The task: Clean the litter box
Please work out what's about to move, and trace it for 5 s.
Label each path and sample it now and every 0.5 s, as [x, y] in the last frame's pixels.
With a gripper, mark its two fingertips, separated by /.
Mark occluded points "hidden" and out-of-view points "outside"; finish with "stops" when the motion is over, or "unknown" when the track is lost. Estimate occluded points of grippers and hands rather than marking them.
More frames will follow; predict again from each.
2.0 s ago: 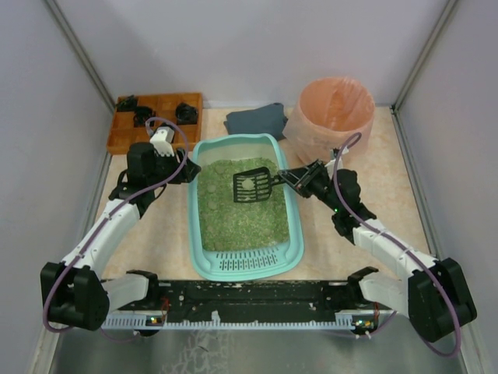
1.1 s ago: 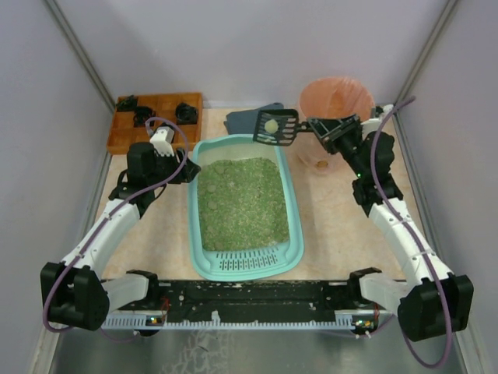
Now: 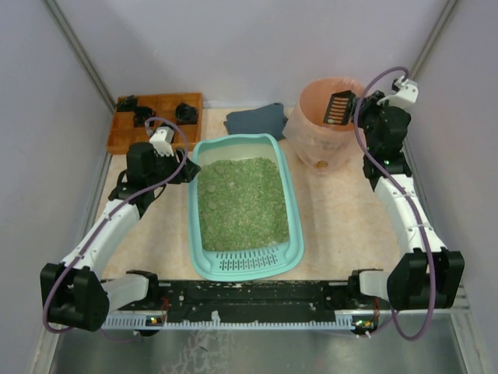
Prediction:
black slotted litter scoop: [344, 108] [345, 101] [345, 97] [291, 115] [256, 144] [250, 169] [239, 169] [228, 169] [230, 177] [233, 184] [240, 180]
green litter clump: [219, 169] [219, 169] [219, 169] [219, 169] [219, 169] [219, 169] [218, 170] [217, 171] [219, 178] [221, 184] [224, 181]
robot's right gripper: [358, 98]/[361, 100] [356, 90]/[359, 91] [356, 87]/[359, 88] [323, 85]/[325, 86] [267, 128]/[269, 129] [257, 150]/[259, 150] [244, 151]/[246, 151] [230, 155]/[233, 155] [230, 166]/[233, 166] [242, 168]/[244, 168] [252, 165]/[254, 166]

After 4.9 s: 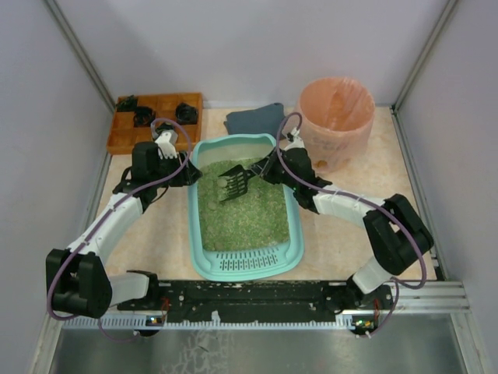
black slotted litter scoop: [238, 182] [254, 172] [259, 173] [259, 177] [259, 179] [260, 180] [259, 179] [262, 167] [284, 128] [321, 108] [350, 102]
green litter clump: [222, 182] [237, 171] [247, 173] [245, 178] [245, 181] [248, 185] [249, 186] [252, 174] [272, 132] [308, 112] [337, 107]
robot's right gripper: [251, 166]/[253, 167] [266, 158]/[267, 159] [280, 163]/[281, 165] [275, 167]/[276, 168] [278, 168]/[278, 169] [277, 169]/[279, 170] [278, 169]/[279, 170] [284, 160]/[285, 161] [308, 116]/[309, 117] [357, 98]/[358, 100] [372, 94]/[373, 95]

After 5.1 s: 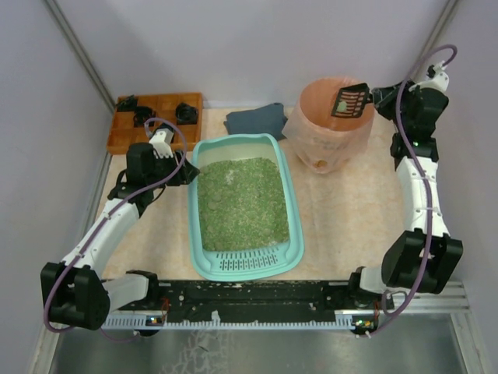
black slotted litter scoop: [355, 100] [355, 104] [346, 83] [280, 113] [253, 160] [247, 183] [236, 190] [222, 194] [226, 198] [229, 199] [231, 198]
robot's right gripper: [374, 90]/[376, 92] [361, 90]/[364, 91] [360, 72]/[363, 72] [287, 88]/[290, 87] [258, 146]/[260, 145] [253, 165]/[256, 165] [243, 176]/[245, 177] [228, 181]/[231, 181] [234, 187]/[236, 188] [241, 187]/[243, 188] [245, 185]/[247, 186]

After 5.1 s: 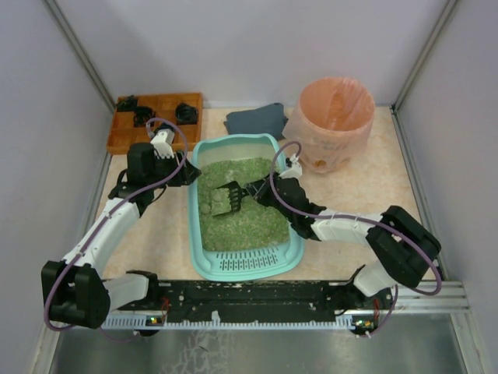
black slotted litter scoop: [231, 197] [237, 192] [252, 188] [254, 192] [254, 192] [251, 192] [248, 192] [258, 185] [250, 187] [254, 185] [249, 192]
green litter clump: [217, 196] [223, 190] [237, 187] [239, 193] [248, 184] [244, 192] [240, 201] [246, 196] [239, 200] [242, 197] [238, 201]
robot's right gripper: [246, 184]/[248, 185] [255, 180]/[257, 181] [281, 177]/[282, 179] [275, 180]/[276, 181] [275, 179]/[276, 181] [276, 178]/[277, 179] [270, 179]/[270, 181] [279, 175]/[279, 176] [272, 174]/[273, 175] [273, 170]/[273, 171] [272, 176]/[273, 178]

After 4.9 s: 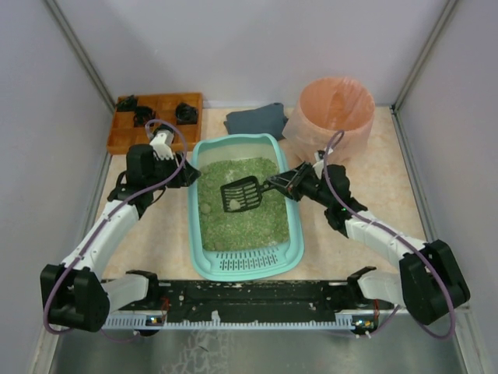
black slotted litter scoop: [248, 192] [256, 177] [274, 138] [329, 109] [351, 104] [351, 104] [320, 98] [266, 151] [256, 197] [247, 218] [232, 218]
green litter clump: [234, 204] [257, 174] [275, 137] [320, 114] [321, 122] hidden hidden hidden hidden hidden hidden
robot's right gripper: [269, 178]/[269, 180] [272, 175]/[272, 176] [298, 129]/[299, 131] [365, 103]/[366, 106] [369, 93]/[372, 94] [368, 93]/[370, 94] [335, 86]/[338, 87] [274, 136]/[276, 136] [260, 179]/[263, 179] [251, 200]/[254, 201] [236, 204]/[238, 205]

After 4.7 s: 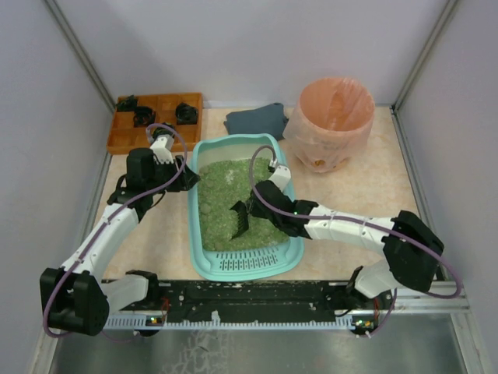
black slotted litter scoop: [240, 218] [227, 217] [223, 218] [231, 218] [244, 206] [250, 194] [254, 191] [250, 190] [246, 191] [242, 192] [235, 192]
robot's right gripper: [248, 202]/[250, 203] [231, 204]/[233, 205] [230, 205]/[232, 205] [242, 205]/[245, 206] [260, 193]/[262, 194] [271, 182]/[272, 183] [275, 182]/[275, 183] [274, 177]/[274, 178] [265, 178]/[265, 179] [261, 176]/[263, 177] [242, 177]/[245, 177]

